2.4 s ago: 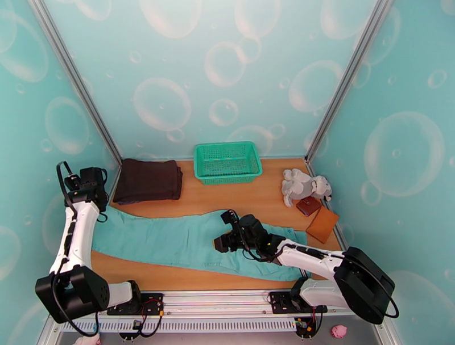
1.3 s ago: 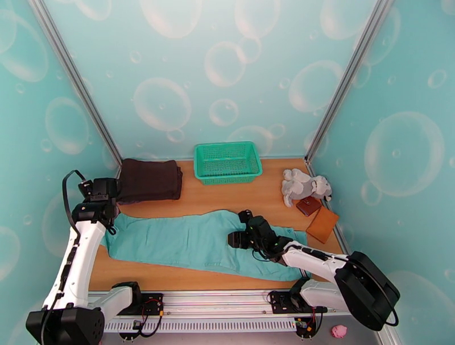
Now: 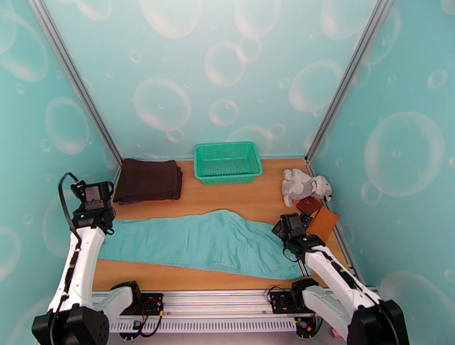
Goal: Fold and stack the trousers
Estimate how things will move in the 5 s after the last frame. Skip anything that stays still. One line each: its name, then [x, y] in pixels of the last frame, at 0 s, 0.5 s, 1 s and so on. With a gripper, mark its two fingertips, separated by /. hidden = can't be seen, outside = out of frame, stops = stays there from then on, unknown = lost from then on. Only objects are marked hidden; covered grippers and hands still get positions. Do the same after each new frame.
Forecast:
teal trousers: [203, 244] [203, 244] [207, 242] [216, 236] [224, 230] stops
left gripper: [112, 211]/[110, 213] [126, 212]/[124, 214] [133, 213]/[131, 215] [131, 216]/[129, 218] [129, 218]/[127, 220] [134, 228]/[130, 232] [141, 232]/[132, 237] [138, 233]/[127, 237] [131, 233]/[121, 237] [128, 229]/[119, 233] [126, 224]/[119, 228]
right gripper: [275, 234]/[278, 232] [277, 237]/[280, 235] [280, 233]/[283, 231] [283, 219]/[286, 216] [287, 204]/[289, 201] [260, 218]/[263, 214] [262, 218]/[266, 213] [269, 218]/[273, 213] [275, 220]/[279, 215] [263, 220]/[269, 214] [248, 219]/[254, 213]

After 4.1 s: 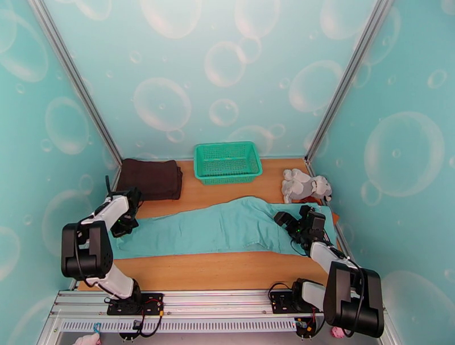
left gripper: [129, 233]/[119, 237] [127, 228]/[119, 232] [125, 223]/[119, 227] [123, 219]/[119, 222] [127, 217]/[123, 220] [131, 214]/[128, 217] [133, 213]/[130, 216] stops
right gripper: [276, 220]/[280, 215] [260, 219]/[266, 214] [245, 219]/[251, 213] [229, 218]/[237, 212] [205, 232]/[210, 228] [180, 246]/[184, 243] [171, 252]/[173, 249] [171, 252]/[173, 249] [170, 254]/[173, 251] [169, 258]/[173, 255] [171, 258]/[173, 255]

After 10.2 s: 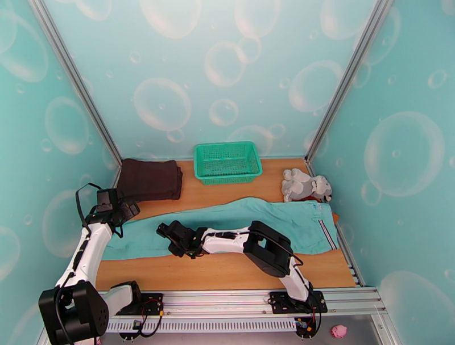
left gripper: [138, 212]/[135, 214] [138, 212]/[135, 214] [138, 212]/[135, 214] [139, 212]/[136, 214] [139, 212]/[136, 214] [138, 212]/[136, 214] [137, 212]/[135, 214] [136, 212]/[134, 214] [128, 220]/[122, 226] [120, 227]/[110, 237] [112, 231]/[100, 243]
right gripper: [171, 253]/[174, 251] [171, 253]/[174, 251] [170, 254]/[173, 252] [170, 255]/[173, 253] [172, 255]/[174, 253] [172, 255]/[175, 253] [170, 258]/[173, 255] [168, 260]/[171, 256] [183, 249]/[190, 243] [198, 239]/[208, 230] [210, 232]/[222, 222]

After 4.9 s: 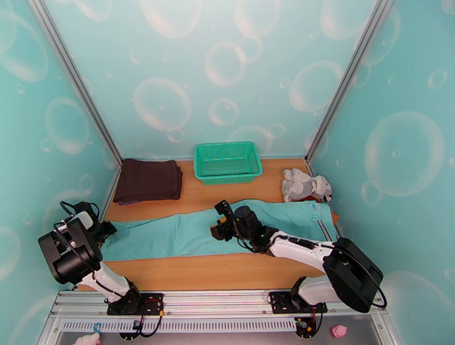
teal trousers: [225, 231] [214, 231] [202, 231] [206, 230] [217, 230] [223, 231] stops
left gripper: [113, 233]/[101, 246] [106, 223]/[97, 231] [98, 213]/[94, 217] [125, 210]/[122, 213] [166, 214]/[163, 216] [195, 221]/[192, 223] [201, 223]/[199, 225] [191, 221]/[190, 225] [198, 229]/[190, 229] [205, 237]/[191, 232] [203, 235]/[191, 232]
right gripper: [210, 231]/[223, 220] [210, 238]/[219, 229] [209, 245]/[215, 238] [217, 235]/[222, 229] [227, 223]/[232, 218] [229, 225]/[235, 221] [225, 228]/[232, 224] [217, 231]/[226, 227] [215, 228]/[223, 224] [213, 224]/[220, 222] [207, 224]/[214, 221]

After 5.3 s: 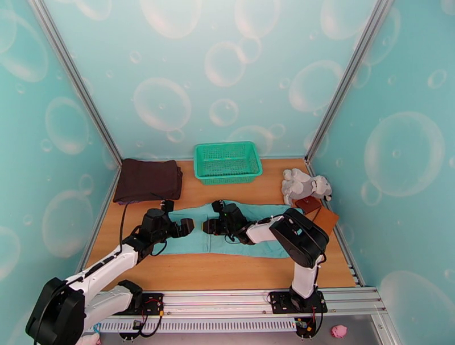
teal trousers: [225, 231] [225, 231] [225, 231] [225, 231] [225, 231] [225, 231] [225, 230] [211, 226] [201, 226] [198, 226] [194, 228]
left gripper: [193, 226]/[191, 230] [185, 224]/[182, 229] [167, 222]/[163, 227] [159, 215]/[155, 221] [150, 225]/[146, 231] [156, 227]/[152, 233] [153, 229]/[150, 231] [143, 209]/[140, 212] [136, 212]/[133, 214] [132, 213]/[129, 216] [130, 214]/[127, 217]
right gripper: [203, 227]/[209, 224] [198, 225]/[204, 222] [204, 225]/[209, 221] [213, 217]/[232, 207] [220, 218]/[239, 209] [227, 216]/[244, 209] [229, 215]/[245, 209] [232, 214]/[247, 207] [232, 215]/[247, 209] [237, 218]/[242, 214] [233, 227]/[236, 223]

